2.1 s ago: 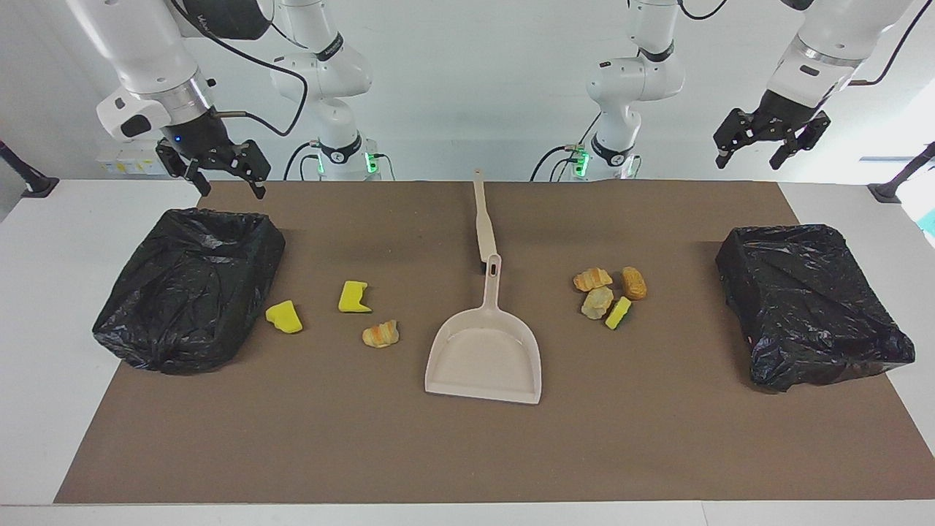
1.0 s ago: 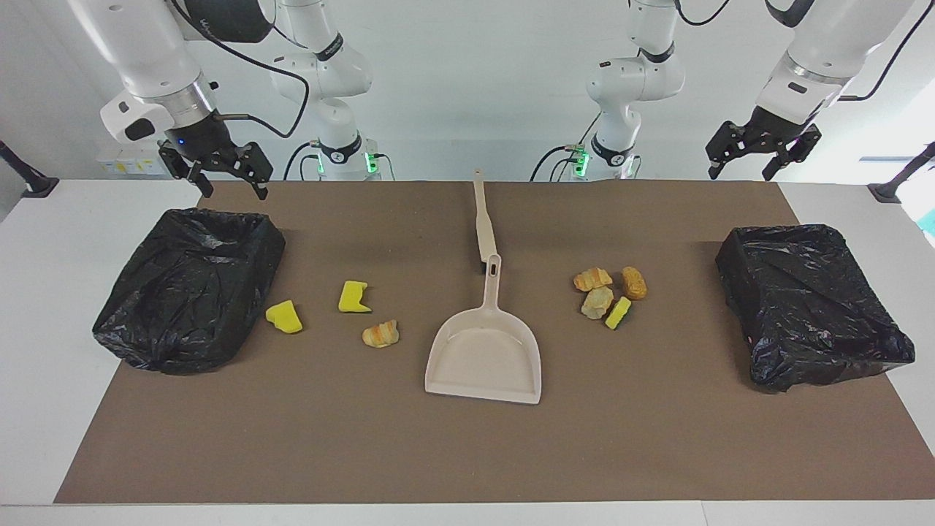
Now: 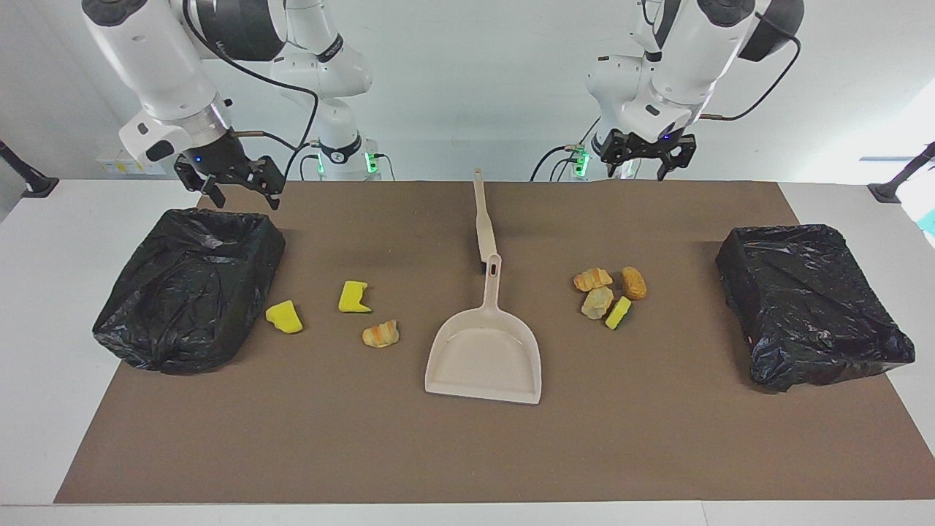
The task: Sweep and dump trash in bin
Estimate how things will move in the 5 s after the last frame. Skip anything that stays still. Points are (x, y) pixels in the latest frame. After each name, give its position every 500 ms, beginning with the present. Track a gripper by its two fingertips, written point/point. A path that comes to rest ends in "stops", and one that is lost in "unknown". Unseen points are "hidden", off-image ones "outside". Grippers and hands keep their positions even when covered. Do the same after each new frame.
beige dustpan: (484, 348) (484, 348) (484, 348) (484, 348) (484, 348) (484, 348) (484, 348) (482, 347) (479, 346) (474, 342) (466, 321)
beige hand brush: (484, 226) (484, 226) (484, 226) (484, 226) (484, 226) hidden hidden hidden hidden (545, 202) (607, 216)
robot's left gripper: (612, 175)/(658, 177) (540, 175)/(582, 179) (485, 184)/(521, 189) (468, 198)/(502, 202) (465, 194)/(498, 197) (471, 197)/(494, 199) (481, 195)/(490, 196) (489, 187)/(499, 188) (505, 170)/(514, 171) (537, 157)/(547, 157) (588, 167)/(598, 165)
robot's right gripper: (225, 205)/(275, 206) (273, 257)/(322, 257) (319, 279)/(366, 280) (375, 289)/(420, 293) (425, 295)/(466, 303) (462, 291)/(502, 298) (472, 286)/(510, 292) (473, 287)/(502, 293) (479, 290)/(492, 292) (458, 288)/(472, 286) (410, 279)/(421, 270)

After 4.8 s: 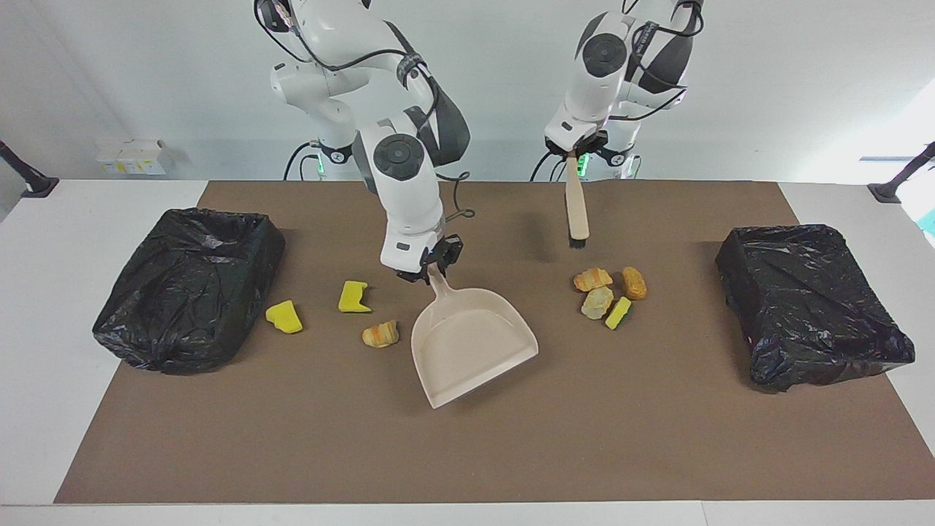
beige dustpan: (469, 336) (463, 303) (460, 293) (462, 291) (462, 289) (458, 281) (457, 281) (462, 281) (465, 283) (453, 280) (441, 275)
beige hand brush: (576, 205) (644, 230) (668, 251) (658, 270) (629, 279) (586, 283) (534, 272) (504, 259) (522, 254) (540, 234) (541, 226)
small striped croissant: (592, 279) (592, 279) (592, 279) (591, 279) (585, 279) (540, 283) (499, 294) (467, 288) (465, 287) (456, 283) (446, 278)
brown oval bread roll: (633, 282) (633, 282) (633, 282) (630, 282) (608, 281) (565, 283) (512, 269) (487, 251) (493, 253) (499, 252) (517, 245)
pale bread chunk: (596, 302) (596, 302) (596, 302) (596, 303) (592, 304) (556, 309) (494, 276) (465, 262) (465, 263) (456, 259) (448, 252)
yellow sponge piece with dark backing: (618, 313) (618, 313) (618, 313) (618, 313) (614, 314) (575, 322) (520, 307) (485, 300) (485, 305) (474, 305) (462, 302)
robot's left gripper: (563, 159)/(573, 159) (620, 187)/(630, 185) (663, 212)/(673, 211) (639, 233)/(649, 232) (610, 241)/(619, 240) (571, 245)/(581, 244) (521, 236)/(531, 237) (492, 221)/(502, 222) (496, 216)/(505, 215) (523, 192)/(532, 189) (516, 192)/(525, 189)
robot's right gripper: (428, 283)/(442, 276) (399, 279)/(407, 267) (397, 275)/(401, 263) (405, 288)/(407, 277) (404, 287)/(405, 276) (400, 282)/(401, 270) (399, 281)/(399, 270) (403, 285)/(403, 273) (406, 286)/(406, 275) (396, 283)/(397, 271) (379, 276)/(381, 263)

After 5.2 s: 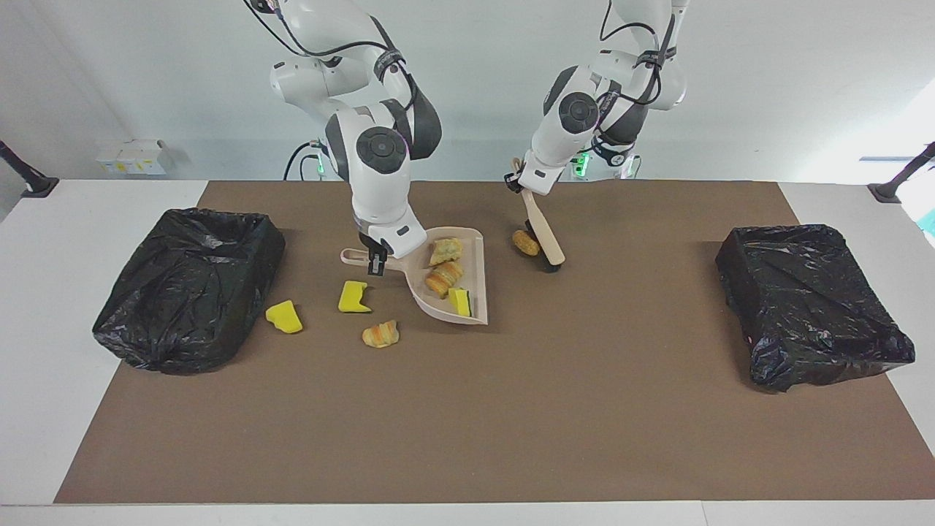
beige dustpan: (438, 273) (424, 260) (431, 260) (449, 262) (463, 268) (457, 273) (429, 271) (372, 270) (288, 266) (201, 250) (154, 245)
beige hand brush: (541, 225) (543, 225) (528, 228) (506, 239) (485, 240) (505, 232) (517, 221) (512, 220) (507, 228) (503, 235) (506, 238)
small striped croissant: (443, 276) (425, 264) (432, 264) (448, 267) (451, 273) (447, 277) (419, 278) (362, 279) (280, 275) (193, 258) (147, 249)
brown oval bread roll: (524, 243) (526, 241) (513, 244) (490, 255) (470, 267) (471, 270) (445, 270) (391, 268) (311, 264) (226, 251) (183, 250)
pale bread chunk: (446, 250) (430, 238) (435, 241) (449, 245) (454, 251) (452, 254) (425, 252) (369, 251) (290, 246) (208, 229) (171, 223)
yellow sponge piece with dark backing: (459, 301) (443, 286) (450, 284) (466, 286) (476, 294) (470, 300) (444, 300) (390, 301) (306, 297) (217, 283) (166, 280)
robot's left gripper: (516, 191)/(525, 188) (516, 190)/(525, 186) (501, 198)/(510, 195) (482, 207)/(490, 205) (468, 204)/(477, 204) (485, 197)/(494, 196) (508, 170)/(518, 169) (494, 182)/(503, 182) (492, 193)/(502, 193) (492, 198)/(501, 199) (493, 203)/(504, 203)
robot's right gripper: (377, 273)/(379, 260) (364, 259)/(365, 247) (377, 259)/(377, 247) (392, 262)/(392, 251) (407, 267)/(408, 256) (399, 271)/(401, 259) (376, 274)/(378, 262) (306, 278)/(308, 265) (213, 274)/(217, 260) (115, 250)/(120, 236) (64, 223)/(72, 209)

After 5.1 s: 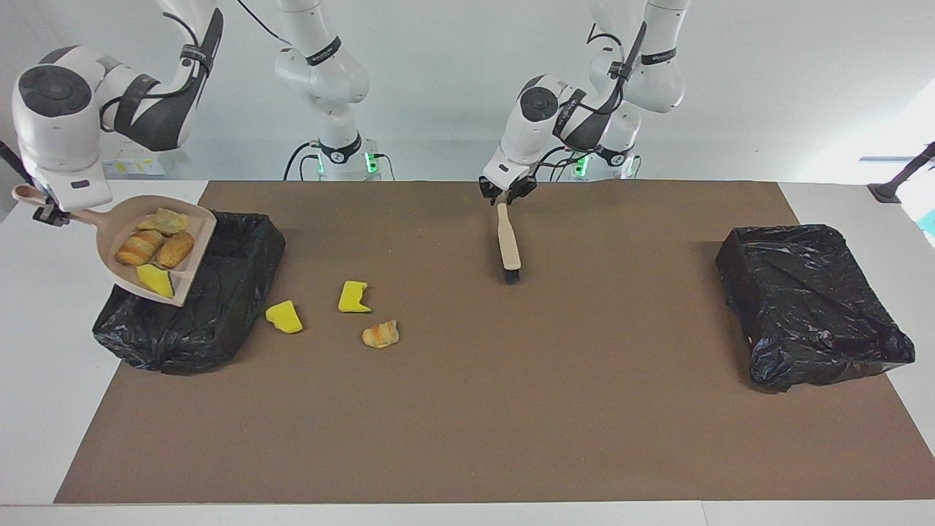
beige dustpan: (145, 244) (137, 237) (140, 226) (179, 234) (230, 261) (283, 290) (346, 314) (423, 334) (490, 361) (496, 363) (502, 365)
small striped croissant: (139, 247) (180, 258) (212, 266) hidden hidden hidden (212, 266) stops
brown oval bread roll: (175, 250) (208, 270) (228, 278) (228, 278) hidden hidden (228, 278) stops
pale bread chunk: (164, 222) (203, 234) (216, 238) hidden hidden (216, 238) stops
yellow sponge piece with dark backing: (156, 279) (179, 292) (197, 300) stops
robot's left gripper: (492, 204)/(506, 203) (498, 216)/(531, 213) (552, 230)/(586, 226) (624, 231)/(661, 229) (675, 203)/(718, 202) (699, 170)/(746, 167) stops
robot's right gripper: (62, 220)/(71, 207) (54, 206)/(64, 193) (38, 181)/(49, 169) (105, 196)/(117, 185) (177, 209)/(192, 201) (257, 230)/(273, 226) (342, 250)/(357, 249) (427, 270)/(441, 270) (494, 300)/(509, 301) (497, 303)/(532, 305) (483, 272)/(524, 275)

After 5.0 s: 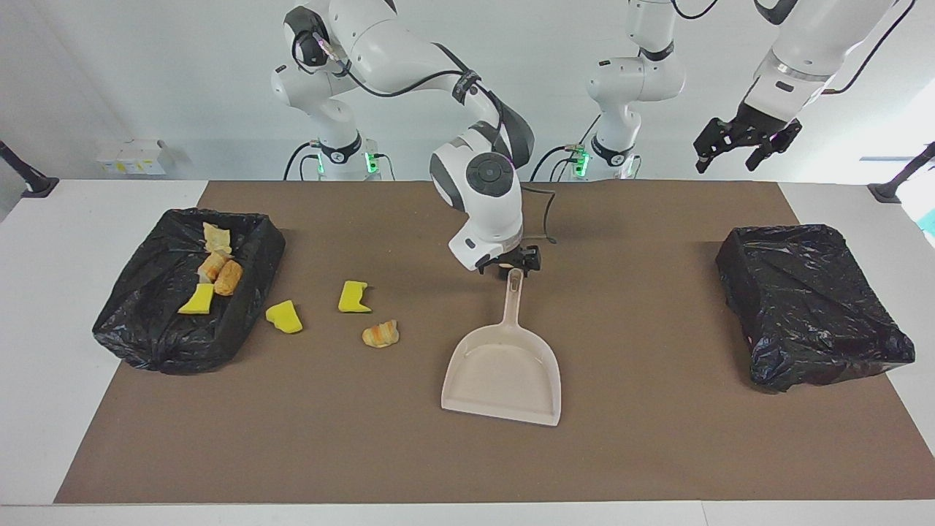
beige hand brush: hidden (505, 232) (505, 232) (505, 232) (505, 232) (503, 232) (473, 228) (417, 237) (340, 265) (285, 288) (269, 298)
robot's right gripper: (484, 271)/(524, 274) (493, 219)/(531, 223) (483, 204)/(517, 207) (487, 190)/(518, 193) (491, 194)/(517, 196) (502, 196)/(511, 196) (487, 187)/(497, 188) (426, 186)/(437, 188) (353, 214)/(364, 217) (292, 237)/(304, 240) (278, 248)/(289, 251)

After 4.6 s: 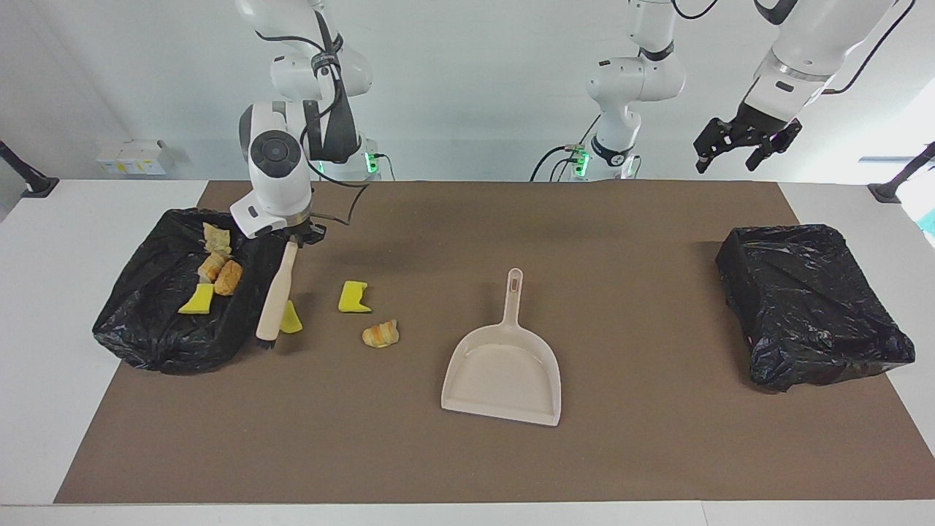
beige dustpan: (503, 365) (503, 365) (503, 365) (503, 365) (503, 365) (503, 365) (503, 365) (503, 365) (503, 365) (510, 371) (541, 358)
beige hand brush: (278, 292) (266, 300) (278, 304) (320, 302) (349, 297) (343, 296) (325, 298) (311, 294) (317, 294) (327, 296) (342, 295)
yellow sponge chunk: (283, 316) (285, 316) (295, 307) (336, 300) (364, 298) (361, 300) (358, 301) (358, 301) (358, 301) (359, 301) (367, 299)
notched yellow sponge piece: (354, 297) (354, 297) (354, 297) (374, 296) (398, 295) (405, 295) stops
robot's left gripper: (703, 169)/(749, 166) (703, 169)/(749, 166) (703, 169)/(749, 166) (703, 169)/(749, 166) (701, 169)/(748, 166) (632, 202)/(682, 205) (538, 260)/(584, 265) (499, 294)/(540, 300) (492, 295)/(528, 301) (512, 298)/(525, 300) (560, 295)/(573, 300)
robot's right gripper: (288, 242)/(300, 245) (276, 251)/(288, 254) (271, 254)/(283, 257) (325, 253)/(337, 254) (356, 246)/(368, 246) (345, 240)/(357, 241) (324, 241)/(336, 241) (304, 246)/(316, 245) (311, 248)/(322, 247) (317, 250)/(328, 249) (338, 249)/(349, 248)

